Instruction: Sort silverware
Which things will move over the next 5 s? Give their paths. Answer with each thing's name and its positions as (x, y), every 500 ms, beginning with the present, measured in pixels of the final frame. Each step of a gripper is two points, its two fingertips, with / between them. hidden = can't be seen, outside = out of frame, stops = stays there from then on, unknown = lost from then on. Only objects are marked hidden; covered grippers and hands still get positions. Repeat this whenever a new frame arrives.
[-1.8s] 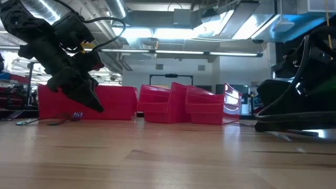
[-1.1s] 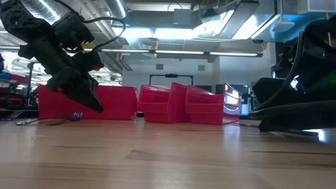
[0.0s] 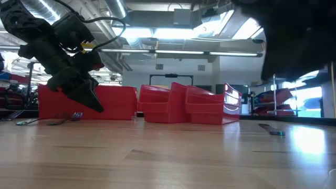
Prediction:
iridescent table knife: (271, 129) (271, 129) (271, 129) (271, 129) (271, 129) (271, 129) (283, 133) (310, 145) (310, 146) (309, 146) (307, 147)
robot's left gripper: (102, 112)/(102, 112) (102, 112)/(102, 112) (102, 112)/(102, 112) (123, 91)/(123, 91) (130, 44)/(130, 44) (128, 43)/(128, 43) (127, 46)/(127, 46) (63, 72)/(63, 72) (171, 31)/(171, 31) (231, 18)/(231, 18) outside
robot's right gripper: (269, 86)/(292, 88) (266, 62)/(286, 64) (285, 95)/(294, 98) (259, 98)/(262, 98) (259, 120)/(259, 120) (261, 123)/(261, 123) (271, 129)/(271, 129) (295, 135)/(295, 135) (293, 139)/(293, 139) (292, 138)/(292, 138) (290, 136)/(290, 136)

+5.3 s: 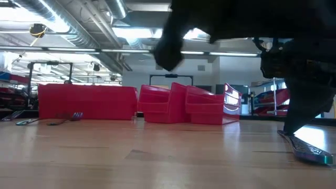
iridescent table knife: (306, 148) (308, 148) (309, 149) (311, 150) (304, 153) (271, 146) (252, 142) stops
robot's left gripper: (323, 23)/(323, 23) outside (284, 111)/outside (291, 147)/outside (254, 146)/(319, 158) (231, 148)/(279, 164) (218, 136)/(260, 152) (223, 128)/(272, 133) (226, 140)/(275, 141) (227, 145)/(276, 155) (220, 158)/(268, 171)
robot's right gripper: (287, 134)/(287, 134) (287, 134)/(287, 134) (288, 133)/(288, 133) (288, 133)/(288, 133) (290, 132)/(290, 132) (283, 102)/(283, 102) (276, 54)/(276, 54) (272, 44)/(272, 44) stops

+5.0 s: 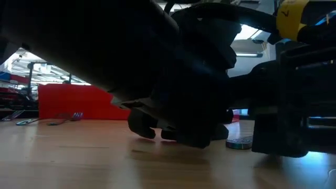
iridescent table knife: (251, 141) (252, 141) (256, 140) (260, 140) (266, 139) (272, 140) stops
robot's left gripper: (220, 158)/(268, 171) (229, 160)/(260, 171) (237, 167)/(252, 173) (239, 170)/(248, 174) (240, 167)/(249, 170) (267, 135)/(273, 136) (285, 131)/(287, 131) (315, 79)/outside (271, 97)/outside (246, 132)/(319, 146) (254, 140)/(321, 160)
robot's right gripper: (270, 43)/(270, 43) (271, 43)/(271, 43) (271, 43)/(271, 43) (272, 44)/(272, 44) (274, 37)/(274, 37) (267, 3)/(267, 3) outside stops

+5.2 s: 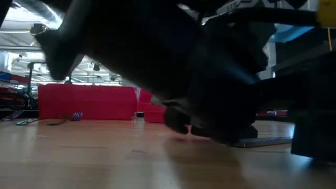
iridescent table knife: (273, 141) (273, 141) (273, 141) (274, 142) (274, 143) (272, 142) (272, 142) (273, 142) (274, 139) (272, 117) (272, 73)
robot's left gripper: (248, 153)/(310, 171) (242, 163)/(300, 186) (251, 173)/outside (262, 181)/outside (262, 184)/(271, 188) (262, 183)/(271, 187) (266, 175)/(273, 178) (275, 168)/(283, 170) (280, 159)/(288, 161) (274, 113)/(281, 115) (267, 71)/(274, 71)

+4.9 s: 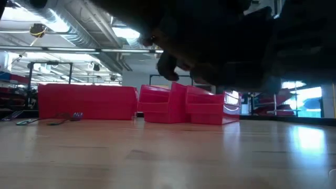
iridescent table knife: (266, 87) (259, 38) (238, 38) (223, 62) (216, 79) (215, 89) (215, 100) hidden hidden hidden hidden
robot's left gripper: (268, 84)/(274, 85) (246, 15)/(252, 13) (229, 31)/(232, 30) (215, 58)/(217, 58) (209, 72)/(212, 72) (210, 85)/(213, 85) (209, 89)/(216, 89) (230, 30)/(239, 26) outside outside outside

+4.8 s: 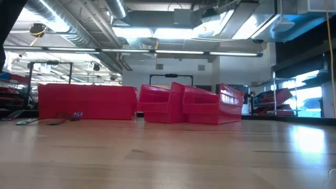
robot's left gripper: outside outside outside outside outside (113, 26)/(115, 18) (96, 66)/(102, 58) (66, 89)/(76, 86) (41, 97)/(54, 98) (42, 110)/(64, 113) (42, 117)/(62, 121)
robot's right gripper: outside outside outside outside outside outside outside outside (240, 9)/(239, 9) (237, 30)/(236, 28) (237, 29)/(236, 27)

